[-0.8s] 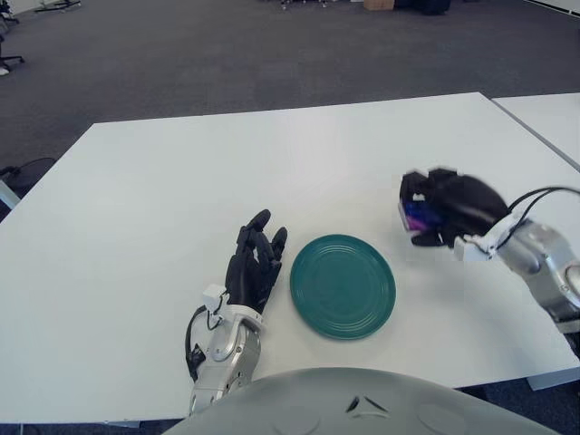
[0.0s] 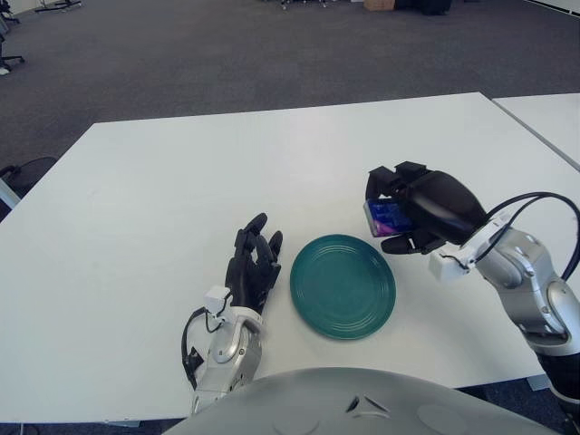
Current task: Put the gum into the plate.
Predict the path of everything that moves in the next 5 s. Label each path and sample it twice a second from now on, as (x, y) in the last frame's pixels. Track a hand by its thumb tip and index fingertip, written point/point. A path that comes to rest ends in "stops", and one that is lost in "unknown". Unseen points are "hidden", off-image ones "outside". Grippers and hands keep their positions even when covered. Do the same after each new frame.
blue gum pack: (395, 217) (364, 244) (347, 260) (342, 266) (341, 271) (338, 279) stops
left robot hand: (259, 237)/(264, 215) (259, 238)/(262, 216) (258, 238)/(261, 217) (258, 238)/(260, 217) (257, 239)/(259, 217) (254, 241)/(258, 215) (249, 232)/(257, 208) (248, 229)/(256, 206) (250, 230)/(254, 205) (252, 231)/(252, 205) (246, 236)/(246, 210)
right robot hand: (383, 246)/(369, 197) (361, 276)/(336, 226) (348, 291)/(319, 244) (343, 296)/(313, 251) (342, 298)/(312, 253) (339, 295)/(308, 248) (336, 293)/(298, 242) (327, 283)/(291, 224) (343, 263)/(322, 194) (366, 241)/(362, 161) (383, 247)/(385, 177)

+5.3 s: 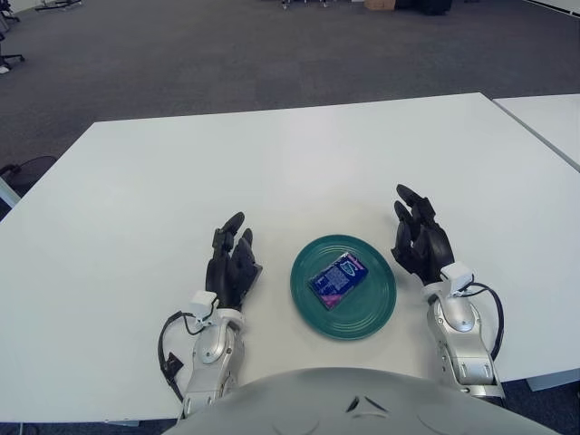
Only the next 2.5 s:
left robot hand: (242, 239)/(242, 213) (242, 247)/(243, 219) (242, 251)/(242, 223) (242, 256)/(242, 227) (246, 258)/(244, 226) (240, 257)/(236, 224)
right robot hand: (393, 251)/(398, 187) (391, 267)/(394, 206) (391, 256)/(394, 206) (391, 245)/(394, 207) (396, 238)/(401, 200) (402, 236)/(405, 198)

